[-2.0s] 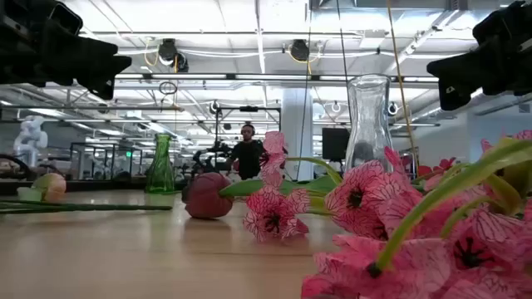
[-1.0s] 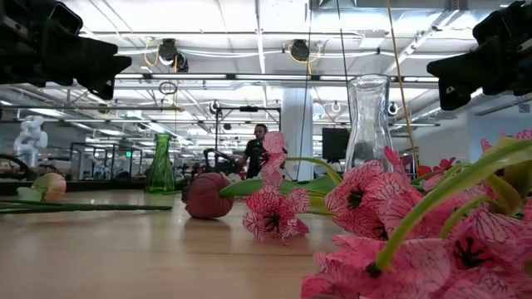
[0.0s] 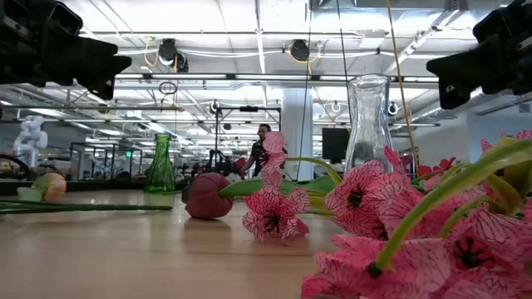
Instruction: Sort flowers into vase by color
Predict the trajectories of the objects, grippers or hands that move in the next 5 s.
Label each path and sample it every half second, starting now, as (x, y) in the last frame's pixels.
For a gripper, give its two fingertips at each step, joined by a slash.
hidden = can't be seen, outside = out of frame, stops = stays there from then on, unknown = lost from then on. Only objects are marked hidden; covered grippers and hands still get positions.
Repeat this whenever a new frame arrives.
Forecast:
red flower bunch: (411, 179) (411, 179) (411, 179) (411, 179) (411, 180) (411, 181) (404, 157) (386, 97) (374, 50) (369, 21) (367, 10)
robot's right gripper: (429, 67)/(429, 67) (389, 89)/(389, 89) (361, 87)/(361, 87) (395, 133)/(400, 133) (381, 175)/(403, 178) (383, 188)/(405, 192) (384, 210)/(394, 211) (375, 150)/(376, 151) (362, 53)/(363, 54) outside outside

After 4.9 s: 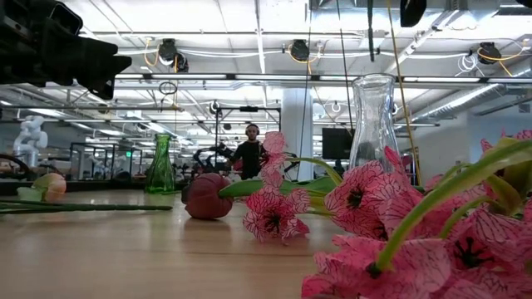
red flower bunch: (370, 8) (356, 17) (352, 37) (359, 41) (368, 47) (387, 52) (372, 60) (372, 64) stops
clear glass vase: (374, 143) (374, 143) (376, 142) (382, 142) (387, 141) stops
robot's left gripper: (130, 62)/(115, 51) (130, 62)/(115, 51) (130, 62)/(115, 51) (130, 62)/(115, 51) (130, 62)/(115, 51) (130, 62)/(115, 51) (130, 62)/(115, 51) (130, 62)/(115, 51) (129, 61)/(117, 41) (137, 49)/(128, 28) (136, 35)/(126, 13)
robot's right gripper: outside outside/(348, 0) (343, 36)/(343, 36) (345, 28)/(345, 34) (370, 5)/(363, 25) (443, 30)/(428, 51) (496, 115)/(492, 121) (520, 140)/(520, 140) (519, 147)/(520, 147) (527, 157)/(527, 157) (500, 148)/(500, 148)

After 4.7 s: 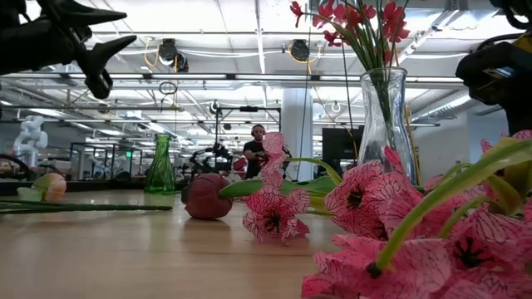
pale pink rosebud with stem: (27, 196) (27, 196) (27, 196) (27, 196) (27, 196) (27, 196) (32, 194) (82, 146) (133, 94) (171, 64) (183, 55)
thick dark green flower stem: (79, 207) (79, 207) (79, 207) (79, 207) (79, 207) (79, 207) (74, 206) (55, 154) (52, 173) (56, 208) (56, 208)
robot's left gripper: (136, 38)/(126, 17) (150, 46)/(143, 25) (180, 43)/(177, 22) (199, 80)/(208, 64) (44, 139)/(72, 140) (11, 171)/(45, 175) (21, 219)/(44, 220) (113, 134)/(113, 133) (155, 60)/(155, 60) (185, 34)/(185, 34) (190, 14)/(190, 14)
robot's right gripper: (521, 156)/(521, 156) (481, 141)/(481, 141) (466, 141)/(466, 141) (458, 138)/(458, 138) (459, 138)/(459, 138) (466, 140)/(466, 140) (470, 142)/(470, 142) (461, 138)/(461, 138) (450, 134)/(450, 134) (445, 134)/(445, 134) (441, 134)/(441, 134)

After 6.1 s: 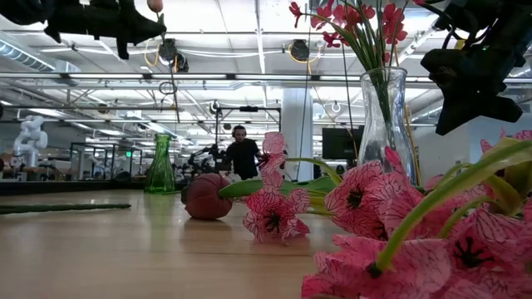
pale pink rosebud with stem: (167, 56) (164, 74) (160, 92) (164, 109) (166, 113) (170, 122) stops
robot's left gripper: (165, 30)/(165, 30) (157, 42)/(157, 41) (160, 69)/(160, 69) (170, 89)/(171, 88) (171, 97)/(175, 93) (161, 83)/(166, 79) (137, 83)/(144, 77) (138, 71)/(143, 65) (186, 79)/(191, 72) (203, 107)/(207, 101) (227, 139)/(226, 139)
robot's right gripper: (439, 134)/(439, 134) (439, 134)/(439, 134) (437, 134)/(437, 134) (437, 137)/(437, 137) (437, 138)/(437, 138) (435, 136)/(435, 136) (428, 133)/(428, 133) stops

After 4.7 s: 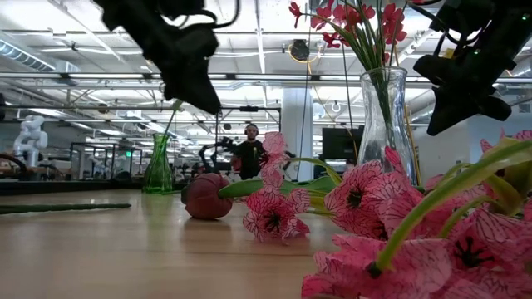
dark pink tulip with leaves: (254, 190) (254, 190) (254, 190) (254, 185) (254, 177) hidden hidden hidden (382, 12) (380, 15) (388, 21)
robot's left gripper: (217, 114)/(220, 111) (233, 154)/(230, 155) (230, 181)/(227, 183) (235, 190)/(232, 193) (223, 185)/(223, 185) (237, 86)/(237, 86) outside outside outside outside outside
robot's right gripper: (429, 134)/(429, 134) (429, 134)/(429, 134) (430, 134)/(430, 134) (430, 134)/(430, 134) (430, 134)/(430, 134) (431, 135)/(431, 135) (432, 135)/(432, 135) (438, 138)/(438, 138) stops

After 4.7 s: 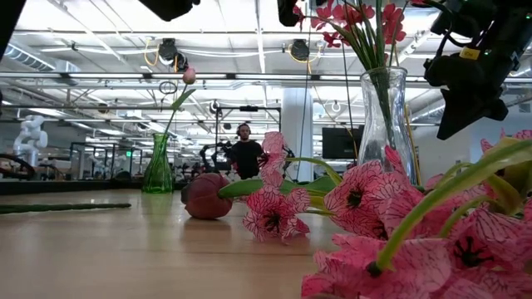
dark pink tulip with leaves: (379, 17) (394, 24) (410, 31) (422, 37) stops
white flower sprig: (233, 183) (233, 183) (233, 183) (233, 183) (233, 183) (233, 183) (233, 183) (233, 183) (233, 183) (240, 135) (247, 87)
robot's left gripper: outside outside outside outside (234, 69)/(244, 62) (229, 99)/(239, 96) (235, 115)/(250, 108) (247, 159)/(264, 153) (239, 186)/(258, 185) (248, 194)/(265, 192) (265, 174)/(266, 173)

